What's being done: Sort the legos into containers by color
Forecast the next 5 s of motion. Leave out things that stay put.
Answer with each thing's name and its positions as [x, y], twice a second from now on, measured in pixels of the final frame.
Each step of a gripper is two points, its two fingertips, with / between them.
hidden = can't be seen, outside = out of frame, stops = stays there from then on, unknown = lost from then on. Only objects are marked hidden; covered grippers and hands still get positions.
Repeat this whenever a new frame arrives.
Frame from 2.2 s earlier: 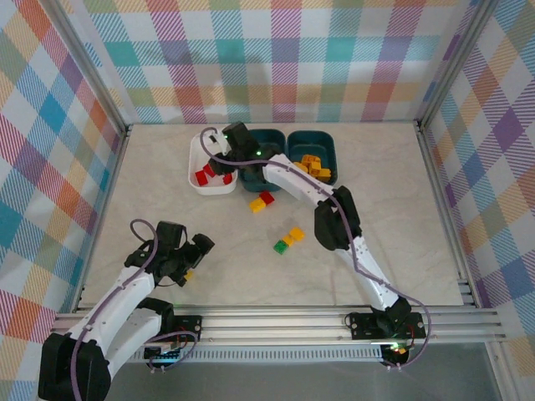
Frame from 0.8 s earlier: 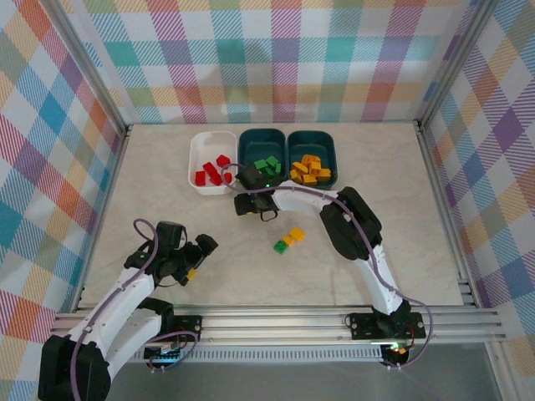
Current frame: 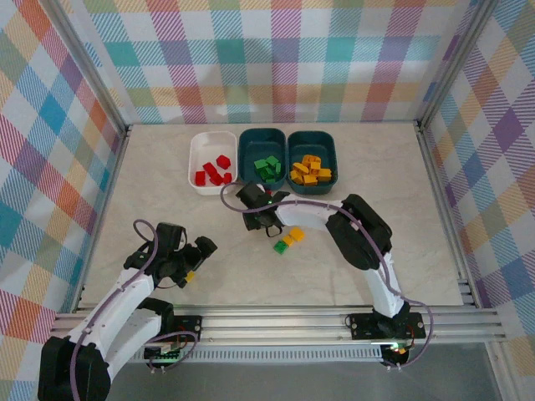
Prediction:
red lego brick: [266, 197] [266, 197] [266, 197] hidden hidden hidden [199, 172] stops
robot's left gripper: [194, 272]/[213, 251] [198, 267]/[217, 246] [229, 231]/[254, 222] [253, 206]/[272, 207] [260, 200]/[271, 201] [264, 207]/[272, 209] [215, 170]/[224, 168] [203, 181]/[226, 169] [192, 213]/[216, 197] [194, 241]/[217, 225] [194, 249]/[217, 232]
robot's right gripper: [252, 219]/[264, 216] [275, 185]/[288, 183] [301, 161]/[321, 162] [312, 202]/[334, 203] [309, 207]/[328, 208] [307, 211]/[325, 213] [293, 220]/[312, 219] [267, 245]/[281, 237] [263, 258]/[274, 250] [266, 259]/[280, 248] [263, 250]/[271, 244]

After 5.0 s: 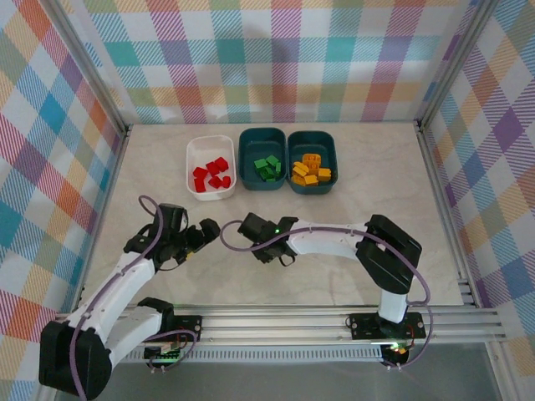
yellow lego brick: hidden [297, 234] [297, 234] [297, 234] hidden hidden hidden hidden [297, 164] stops
robot's left gripper: [194, 249]/[217, 232] [202, 257]/[224, 241] [204, 259]/[225, 243] [207, 260]/[228, 244] [214, 259]/[237, 245] [213, 259]/[236, 245] [212, 258]/[235, 244] [213, 258]/[236, 244] [213, 256]/[235, 242] stops
robot's right gripper: [263, 250]/[270, 244] [259, 192]/[268, 189] [252, 157]/[269, 155] [282, 216]/[301, 211] [293, 236]/[310, 232] [296, 242]/[313, 237] [297, 238]/[304, 235] [301, 181]/[308, 180] [301, 159]/[317, 158] [275, 234]/[292, 226] [270, 244]/[285, 238]

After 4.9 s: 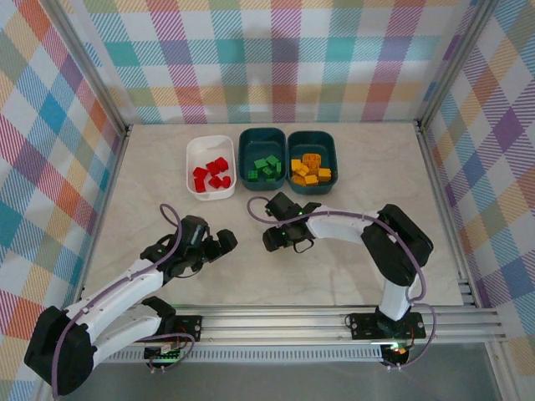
robot's left gripper: [209, 256]/[232, 242] [209, 256]/[232, 242] [209, 256]/[232, 243] [209, 257]/[232, 243] [208, 255]/[231, 241] [205, 253]/[230, 239] [201, 243]/[228, 230] [176, 218]/[203, 200] [164, 205]/[194, 201] [169, 201]/[197, 198] [171, 199]/[198, 197]
robot's right gripper: [270, 244]/[285, 238] [268, 242]/[280, 238] [264, 242]/[274, 238] [259, 241]/[267, 237] [269, 217]/[278, 213] [301, 153]/[311, 154] [301, 157]/[320, 158] [309, 178]/[338, 176] [331, 180]/[362, 174] [350, 203]/[378, 200] [357, 190]/[385, 191]

